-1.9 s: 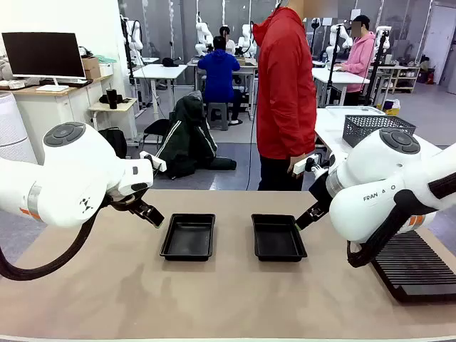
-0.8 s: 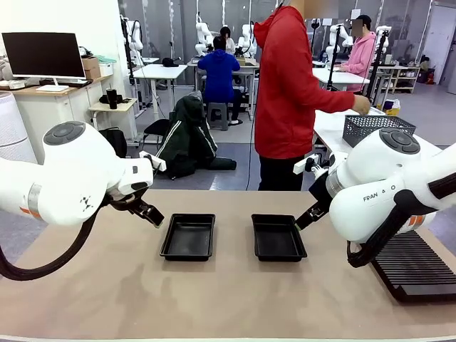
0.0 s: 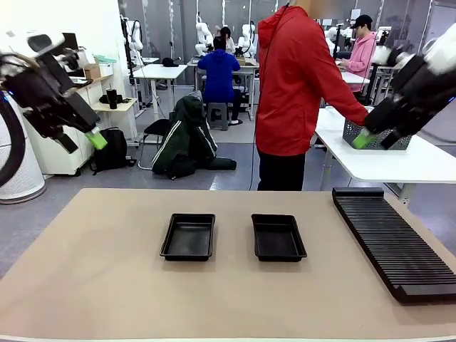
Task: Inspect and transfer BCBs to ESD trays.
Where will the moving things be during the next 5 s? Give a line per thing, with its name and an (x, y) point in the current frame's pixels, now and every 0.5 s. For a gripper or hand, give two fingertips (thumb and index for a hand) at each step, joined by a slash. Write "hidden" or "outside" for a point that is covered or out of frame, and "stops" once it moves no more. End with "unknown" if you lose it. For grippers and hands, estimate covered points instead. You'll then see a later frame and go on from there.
green circuit board: hidden hidden (368, 86) (366, 86) (363, 86) (362, 88) (363, 87) (360, 89) (358, 92) stops
hand on the left: (378, 121)/(381, 129) (385, 123)/(388, 129) (375, 95)/(378, 99) (368, 83)/(372, 87) (365, 82)/(371, 86) (347, 98)/(351, 104) (343, 97)/(346, 102) (350, 91)/(352, 96) (357, 88)/(359, 92) (361, 90)/(363, 94) (362, 90)/(364, 95)
hand on the right: outside outside outside outside (360, 81)/(369, 78) (355, 88)/(370, 78) (353, 89)/(369, 79) (351, 88)/(362, 82) (350, 87)/(356, 85) stops
robot's left gripper: (102, 148)/(77, 152) (69, 125)/(44, 137) (56, 108)/(32, 124) (53, 100)/(30, 118) (53, 102)/(30, 119) (54, 102)/(31, 119) (53, 100)/(29, 118) (31, 72)/(5, 96) (18, 71)/outside (10, 57)/outside (16, 60)/outside
robot's right gripper: (380, 150)/(355, 149) (431, 129)/(404, 116) outside/(446, 100) outside outside outside stops

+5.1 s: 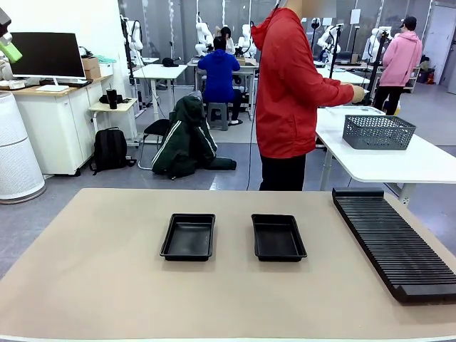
green circuit board: (361, 93) (361, 98) (362, 93) (363, 88) (364, 89) (362, 86) (347, 93) (311, 118) (330, 125) (391, 193) (399, 238)
hand on the left: (362, 90)/(364, 95) (366, 93)/(368, 99) (364, 92)/(367, 96) (363, 90)/(365, 93) (364, 92)/(365, 94) (364, 86)/(363, 90) (348, 85)/(350, 93) (310, 116)/(310, 128) (269, 162)/(266, 170) (247, 170)/(244, 175) (239, 170)/(236, 174)
hand on the right: (351, 88)/(357, 88) outside outside outside (331, 90)/(335, 90) (330, 87)/(335, 82) (342, 78)/(353, 76) (311, 110)/(316, 114) (335, 116)/(341, 119) (392, 180)/(397, 184) (401, 224)/(407, 231)

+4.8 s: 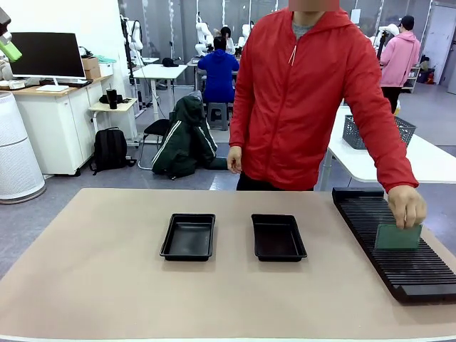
hand on the left: (239, 170)/(236, 173) (238, 171)/(235, 175) (230, 179)/(228, 183) (227, 187)/(225, 190) (267, 173)/(264, 178) (313, 150)/(310, 158) (360, 109)/(358, 116) (380, 103)/(378, 110) (381, 120)/(385, 125) (380, 125)/(384, 132) (385, 118)/(387, 125)
hand on the right: (398, 222)/(401, 228) (406, 227)/(416, 235) (358, 192)/(365, 199) (318, 164)/(322, 168) outside outside outside outside outside outside outside
robot's right gripper: outside outside outside outside outside (446, 168)/(446, 187) (415, 187)/(429, 211) (398, 205)/(417, 229) (395, 219)/(411, 243) (394, 225)/(408, 249) (392, 225)/(408, 249)

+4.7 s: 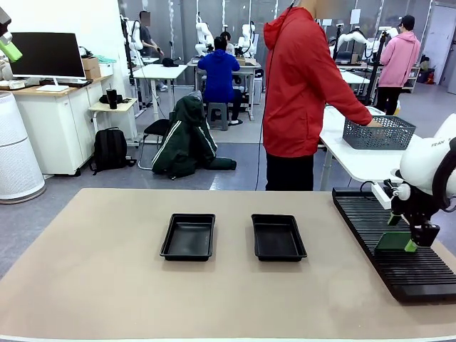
green circuit board: hidden hidden (388, 103) (379, 98) (367, 90) (369, 86) (370, 88) (370, 89) stops
hand on the left: (380, 126)/(383, 134) (388, 113)/(391, 119) (396, 99)/(399, 104) (385, 92)/(387, 97) (369, 88)/(370, 92) (369, 86)/(369, 91) (360, 95)/(359, 100) (353, 99)/(353, 104) (350, 98)/(350, 103) (358, 94)/(358, 99) (365, 91)/(367, 96)
hand on the right: outside outside outside outside (363, 85)/(369, 82) (365, 83)/(378, 74) (362, 88)/(380, 75) (361, 91)/(379, 77) (361, 91)/(378, 77) (360, 89)/(372, 81) (359, 87)/(365, 85)
robot's right gripper: (393, 225)/(408, 249) (393, 225)/(408, 249) (397, 227)/(411, 248) (398, 228)/(411, 247) (398, 230)/(409, 246) (399, 232)/(407, 244) (401, 235)/(405, 242) (403, 238)/(404, 240) stops

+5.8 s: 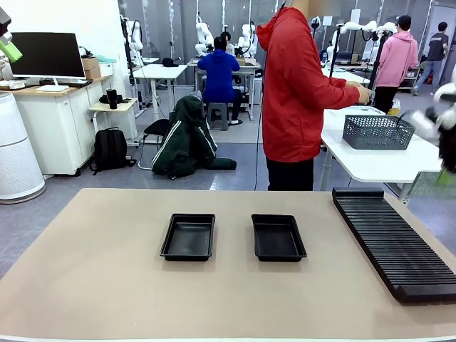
green circuit board: (433, 184) (450, 133) (453, 112) (453, 111) (451, 109) (423, 120) (329, 149) (260, 184) (215, 202) (193, 214) (187, 223)
green circuit board: (368, 93) (367, 93) (364, 96) (358, 100) (357, 102) (363, 98) hidden hidden hidden hidden hidden
robot's right gripper: (440, 183)/(440, 183) outside outside outside outside (422, 119)/(422, 119) (329, 144)/(329, 143) (264, 182)/(263, 182) (216, 201)/(215, 200) (195, 212)/(194, 211) (191, 221)/(191, 220)

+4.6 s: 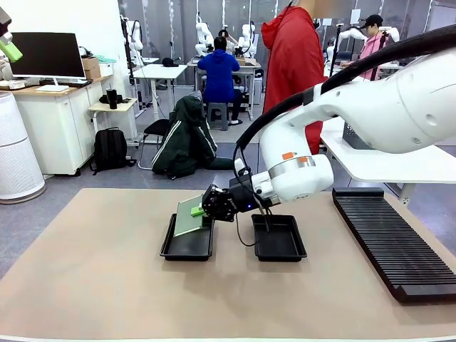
green circuit board: (189, 216) (187, 225) (187, 231) (187, 235) (186, 235) (186, 236) (188, 237) (190, 238) stops
robot's right gripper: (193, 214)/(192, 213) (191, 222)/(191, 222) (192, 228)/(192, 227) (192, 232)/(191, 231) (191, 232)/(190, 232) (191, 232)/(190, 232) (193, 232)/(191, 231) (196, 235)/(191, 229) (203, 230)/(189, 221) (224, 224)/(199, 215) (227, 219)/(198, 211)

